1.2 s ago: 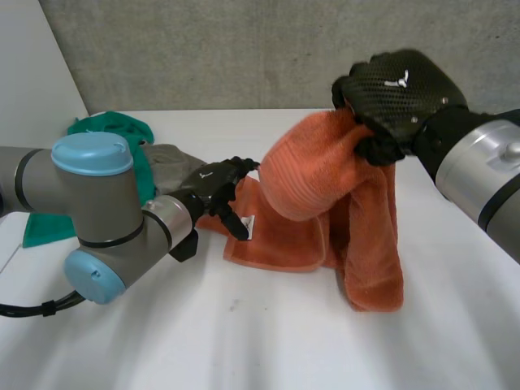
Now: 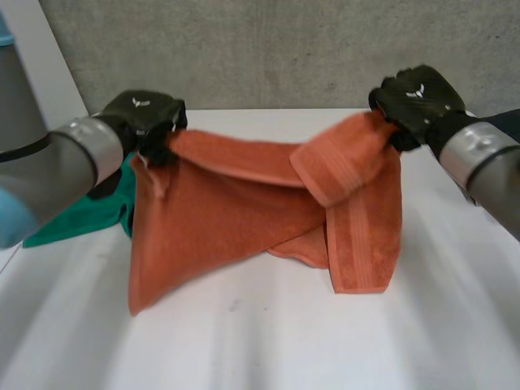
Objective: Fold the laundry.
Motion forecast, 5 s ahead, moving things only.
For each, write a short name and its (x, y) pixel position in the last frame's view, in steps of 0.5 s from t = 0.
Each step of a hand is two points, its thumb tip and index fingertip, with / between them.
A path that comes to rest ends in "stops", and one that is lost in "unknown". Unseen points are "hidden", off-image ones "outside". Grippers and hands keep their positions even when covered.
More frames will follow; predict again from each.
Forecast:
orange towel: (264, 203) (283, 96) (299, 221) (292, 214) (297, 216) (287, 206) (277, 196) (266, 185) (283, 219) (298, 202) (300, 60)
left robot hand: (169, 160)/(180, 132) (169, 114)/(187, 75) (184, 203)/(196, 171) (175, 168)/(190, 134) (140, 221)/(158, 188) (144, 189)/(160, 157) (148, 158)/(162, 126) (152, 126)/(163, 94) (135, 185)/(153, 156) (122, 232)/(145, 205) outside
right robot hand: (393, 142)/(374, 108) (399, 97)/(380, 59) (398, 241)/(362, 176) (364, 292)/(360, 225) (457, 212)/(438, 184) (419, 235)/(403, 203) (381, 258)/(369, 223) (343, 281)/(334, 243) (425, 231)/(413, 200) (490, 191)/(476, 165) outside

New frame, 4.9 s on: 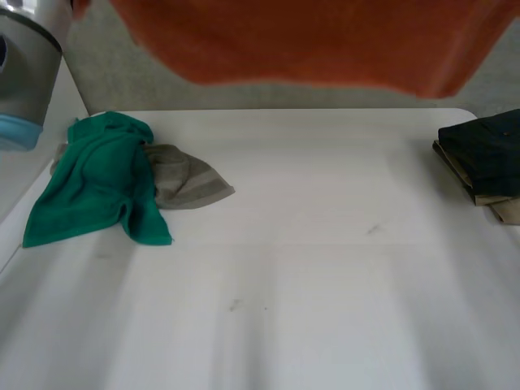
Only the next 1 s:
orange towel: (305, 28) (281, 188) (283, 192)
left robot hand: outside (151, 208)/(163, 179) (140, 220)/(152, 188)
right robot hand: outside (428, 202)/(416, 179) (442, 212)/(431, 193)

